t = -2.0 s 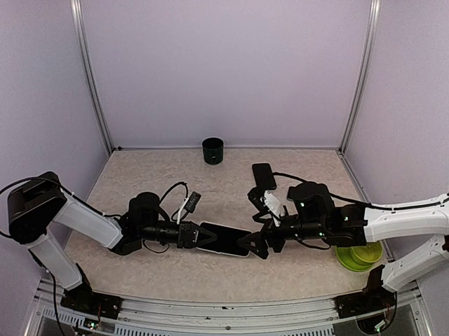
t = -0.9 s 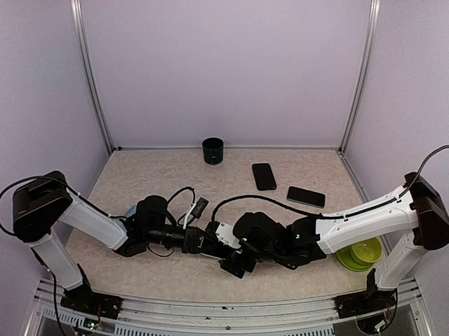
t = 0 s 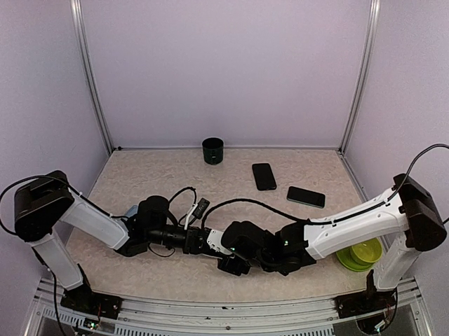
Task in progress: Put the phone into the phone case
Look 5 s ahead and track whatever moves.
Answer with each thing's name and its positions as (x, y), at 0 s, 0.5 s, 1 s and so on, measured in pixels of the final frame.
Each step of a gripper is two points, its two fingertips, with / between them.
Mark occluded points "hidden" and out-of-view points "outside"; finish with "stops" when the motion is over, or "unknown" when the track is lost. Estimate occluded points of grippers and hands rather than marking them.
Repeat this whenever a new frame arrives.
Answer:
phone in white case: (228, 245) (229, 246) (234, 246) (240, 234) (239, 213) (237, 199) (235, 186) stops
robot's left gripper: (221, 244)/(222, 245) (221, 242)/(222, 243) (212, 225)/(215, 228) (197, 216)/(203, 218) (191, 217)/(198, 218) (187, 218)/(193, 220) (185, 218)/(191, 219) (183, 216)/(188, 218) stops
robot's right gripper: (220, 259)/(231, 233) (221, 261)/(232, 235) (224, 259)/(236, 235) (231, 241)/(247, 221) (227, 212)/(248, 200) (225, 200)/(247, 192) (224, 184)/(245, 181) (225, 178)/(245, 177) (224, 169)/(240, 170) (223, 190)/(244, 188) (226, 204)/(245, 200)

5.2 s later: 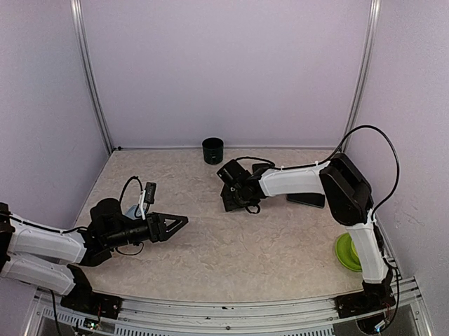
phone in white case: (234, 185) (234, 185) (234, 185) (233, 186) (233, 187) (233, 187) (233, 186) (234, 184) (235, 182) (238, 178) (239, 177)
robot's right gripper: (228, 203)/(246, 199) (233, 193)/(247, 190) (229, 197)/(245, 194) (227, 201)/(244, 197) (227, 200)/(245, 196) (225, 204)/(244, 199) (227, 205)/(243, 201) (231, 200)/(245, 196) (232, 198)/(246, 192) (238, 195)/(252, 190) (240, 192)/(254, 186)

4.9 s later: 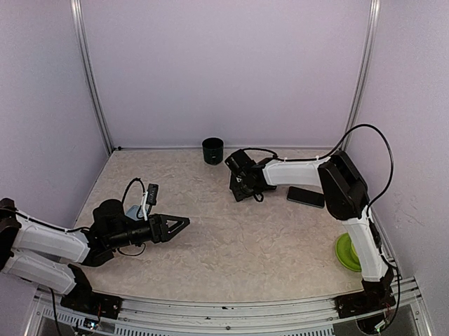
light blue phone case: (130, 223) (130, 223) (130, 223) (130, 223) (130, 223) (130, 223) (130, 223) (130, 223) (131, 223) (136, 223) (146, 225)
robot's left gripper: (182, 220)/(188, 221) (182, 219)/(188, 220) (181, 217)/(188, 217) (157, 207)/(169, 203) (138, 211)/(150, 203) (114, 219)/(126, 207) (107, 226)/(117, 212) (108, 230)/(118, 216) (110, 229)/(120, 216) (115, 231)/(124, 218) (124, 232)/(134, 219)
robot's right gripper: (239, 194)/(254, 188) (241, 191)/(255, 185) (242, 193)/(258, 186) (246, 195)/(266, 187) (262, 204)/(283, 197) (268, 206)/(289, 200) stops

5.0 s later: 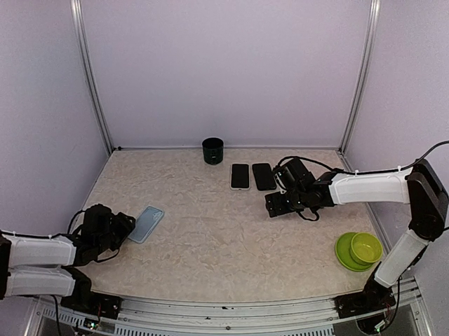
bare black phone: hidden hidden hidden (306, 197) (306, 197) (306, 197) (297, 201) (297, 201) (297, 201) (296, 201) (287, 201)
light blue phone case: (146, 225) (149, 225) (151, 225) (158, 225) (165, 224) stops
robot's left gripper: (124, 232)/(134, 219) (128, 235)/(138, 222) (128, 234)/(139, 222) (144, 235)/(156, 225) (156, 235)/(169, 226) (151, 230)/(164, 220) stops
robot's right gripper: (267, 206)/(289, 201) (267, 206)/(289, 201) (276, 202)/(299, 198) (299, 186)/(321, 186) (303, 181)/(323, 183) (299, 187)/(317, 190) (290, 199)/(308, 201) (286, 201)/(306, 201) (285, 200)/(305, 196) (285, 199)/(302, 196) (276, 203)/(293, 196)

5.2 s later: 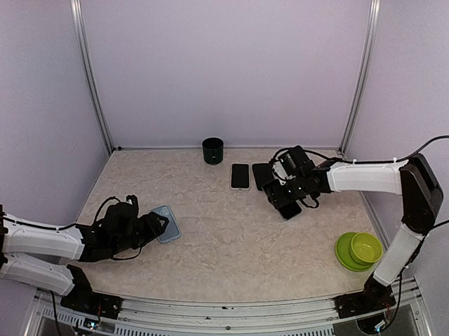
bare black phone: (282, 200) (258, 217) (247, 228) (242, 232) (238, 236) (234, 236) (227, 230) (213, 216) (212, 214) (212, 213) (215, 214)
robot's left gripper: (154, 229)/(167, 220) (173, 221)/(186, 216) (196, 222)/(209, 222) (210, 229)/(221, 231) (215, 232)/(221, 234) (217, 235)/(219, 235) (210, 225)/(212, 225) (197, 209)/(198, 210) (194, 212)/(195, 212) (192, 208)/(192, 209) (197, 211)/(198, 212)
robot's right gripper: (269, 200)/(287, 192) (246, 222)/(263, 206) (234, 238)/(249, 218) (227, 246)/(240, 223) (220, 252)/(232, 228) (218, 252)/(231, 228) (221, 242)/(243, 212) (237, 218)/(267, 196) (232, 219)/(257, 204) (233, 210)/(250, 204) (225, 222)/(234, 214)

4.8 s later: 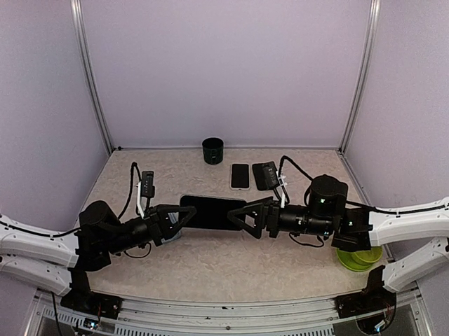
bare black phone: (213, 213) (218, 216) (220, 217) (220, 217) (222, 216) (230, 212) (235, 213) (237, 214) (238, 213) (239, 213) (243, 210)
light blue phone case: (165, 224) (165, 224) (165, 224) (165, 224) (165, 224) (165, 224) (165, 224) (165, 224) (165, 224) (170, 222) (176, 219)
robot's left gripper: (195, 209)/(195, 209) (199, 212)/(199, 213) (200, 212)/(201, 213) (201, 212)/(201, 212) (199, 208)/(200, 210) (163, 187)/(168, 184) (153, 216)/(161, 210) (151, 230)/(160, 223) (153, 235)/(163, 228) (164, 238)/(174, 232) (191, 231)/(200, 226)
robot's right gripper: (229, 214)/(241, 208) (223, 224)/(229, 216) (220, 229)/(224, 222) (222, 225)/(224, 222) (223, 224)/(223, 223) (231, 218)/(231, 217) (234, 219)/(235, 218) (236, 220)/(237, 219) (239, 218)/(240, 217) (239, 218)/(240, 217) (244, 218)/(245, 217)

